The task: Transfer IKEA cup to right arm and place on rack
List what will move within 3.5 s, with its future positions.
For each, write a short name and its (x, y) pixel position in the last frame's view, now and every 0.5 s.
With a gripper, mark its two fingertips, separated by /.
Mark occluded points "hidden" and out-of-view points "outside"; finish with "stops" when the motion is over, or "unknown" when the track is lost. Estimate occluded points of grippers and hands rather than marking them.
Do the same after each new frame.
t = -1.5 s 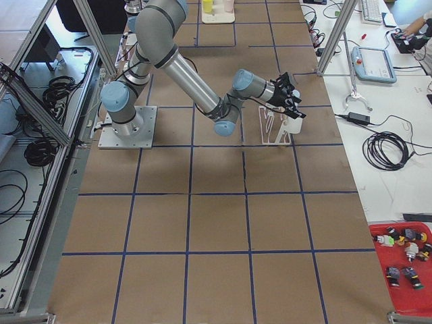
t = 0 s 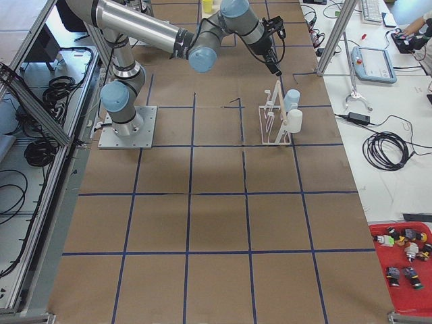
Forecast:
robot's right gripper: (276, 60)/(280, 75) (250, 54)/(251, 70) (236, 44)/(237, 58) (230, 36)/(230, 50) stops

